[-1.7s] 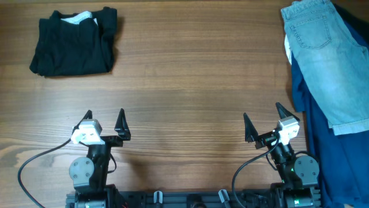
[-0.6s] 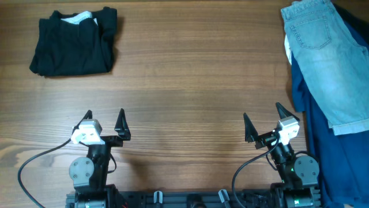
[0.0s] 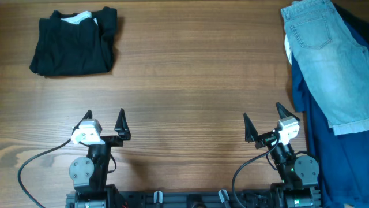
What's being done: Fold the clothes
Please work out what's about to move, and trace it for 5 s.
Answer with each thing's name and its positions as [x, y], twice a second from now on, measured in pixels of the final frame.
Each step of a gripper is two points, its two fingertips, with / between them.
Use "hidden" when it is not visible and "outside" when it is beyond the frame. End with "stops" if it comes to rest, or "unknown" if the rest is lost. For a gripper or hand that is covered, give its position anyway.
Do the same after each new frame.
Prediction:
robot's left gripper: [92, 111]/[121, 110] [83, 105]/[116, 105] [71, 67]/[105, 63] [90, 73]/[118, 65] [95, 77]/[121, 70] stops
robot's right gripper: [246, 112]/[276, 102] [266, 101]/[303, 95] [280, 26]/[325, 14] [276, 19]/[308, 8] [279, 25]/[304, 16] [277, 30]/[298, 25] [300, 32]/[305, 32] [292, 48]/[311, 51] [292, 68]/[313, 68] [299, 71]/[315, 71] [306, 69]/[309, 70]

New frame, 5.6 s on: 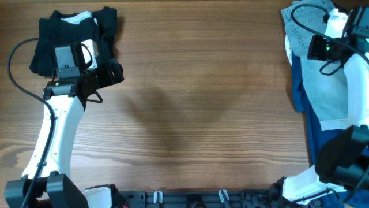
light blue denim shorts: [330, 65] [331, 65] [331, 65] [331, 65] [331, 65] [329, 64] [328, 64] [324, 65] [276, 73] [209, 82] [191, 79]
robot's left gripper: [95, 74]/[121, 67] [87, 72]/[112, 63] [87, 73]/[113, 64] [87, 73]/[113, 64] [87, 73]/[113, 64] [87, 73]/[113, 64] [88, 75]/[113, 66] [88, 74]/[113, 65] [75, 71]/[100, 61] [56, 79]/[79, 65] [60, 76]/[82, 64]
robot's right gripper: [310, 46]/[310, 46] [277, 49]/[302, 47] [287, 64]/[310, 65] [306, 60]/[322, 61] [312, 71]/[312, 71] [314, 60]/[324, 61] [310, 58]/[322, 59] [313, 60]/[313, 60] [254, 33]/[255, 33] [193, 33]/[193, 33] [203, 22]/[203, 22]

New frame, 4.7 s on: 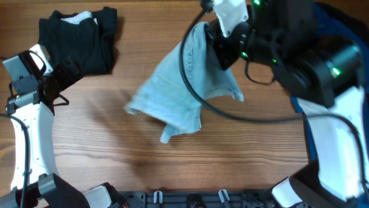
light blue denim shorts: [186, 84] [195, 75] [188, 68] [185, 67] [185, 67] [185, 67] [185, 66] [186, 65] stops
robot's left gripper: [55, 79]/[78, 64] [73, 68]/[99, 61] [91, 70]/[117, 66] [152, 71]/[176, 77] [160, 71]/[181, 78] [165, 73]/[172, 76] [158, 73]/[158, 73] [148, 49]/[148, 49] stops
robot's right gripper: [202, 29]/[202, 29] [210, 18]/[210, 17] [176, 31]/[198, 21] [239, 20]/[265, 19] [242, 21]/[268, 21] [242, 29]/[265, 29] [238, 37]/[257, 34] [213, 57]/[228, 48] [212, 63]/[217, 61] [226, 57]/[231, 55] [214, 56]/[223, 53]

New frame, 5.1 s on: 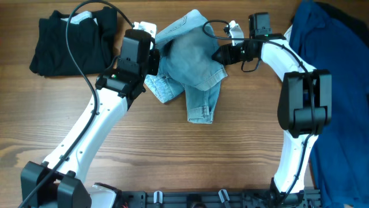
light blue denim shorts: [187, 64] [188, 60] [193, 47] [200, 52] [213, 92] [211, 74] [200, 68] stops
robot's left gripper: [146, 48]/[146, 49] [146, 49]/[146, 49] [128, 42]/[128, 42] [114, 17]/[114, 17] [115, 54]/[115, 54] [156, 34]/[156, 34] [146, 19]/[150, 19] [118, 23]/[147, 22] [123, 66]/[151, 65] [130, 92]/[153, 91] [139, 91]/[140, 91]
robot's right gripper: [214, 57]/[223, 53] [217, 57]/[217, 57] [260, 18]/[260, 18] [354, 21]/[354, 21] [365, 55]/[365, 55] [291, 31]/[292, 31] [248, 23]/[248, 22] [241, 24]/[265, 24] [219, 70]/[244, 69] [212, 98]/[238, 97] [217, 109]/[236, 110]

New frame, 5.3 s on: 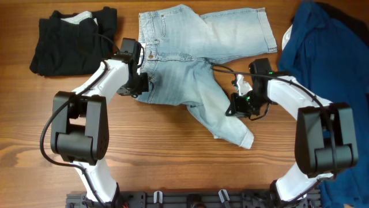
light blue denim shorts: [199, 66] [198, 62] [198, 62] [198, 62] [198, 62] [198, 61] [198, 61] [198, 59] [197, 57] stops
robot's right gripper: [228, 113]/[228, 113] [191, 115]/[205, 109] [234, 97]/[246, 101] [238, 127]/[247, 131] [242, 107]/[242, 107] [223, 86]/[226, 86] [233, 107]/[253, 109] [234, 109]/[239, 110] [232, 81]/[232, 81] [182, 116]/[195, 110] [215, 94]/[235, 93]

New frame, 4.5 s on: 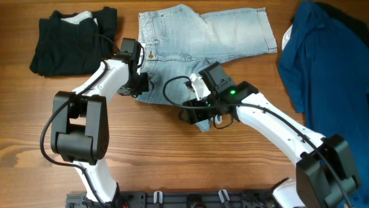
light blue denim shorts: [195, 58] [195, 58] [195, 58] [195, 58] [200, 55] [202, 57] [203, 57] [203, 57] [199, 59] [195, 62] [190, 65]
robot's left gripper: [140, 91]/[140, 91] [140, 91]/[140, 91] [140, 91]/[140, 91] [140, 91]/[140, 91] [140, 91]/[140, 91] [140, 91]/[140, 91] [127, 88]/[142, 84] [133, 96]/[143, 87] [127, 96]/[136, 87] [131, 89]/[131, 89] [116, 93]/[116, 92]
robot's right gripper: [182, 116]/[195, 110] [215, 94]/[235, 93] [220, 116]/[233, 113] [218, 115]/[219, 115] [261, 56]/[261, 56] [278, 54]/[308, 55] [261, 69]/[287, 77] [257, 91]/[276, 109] [255, 95]/[270, 113] [259, 98]/[259, 98] [265, 97]/[266, 97]

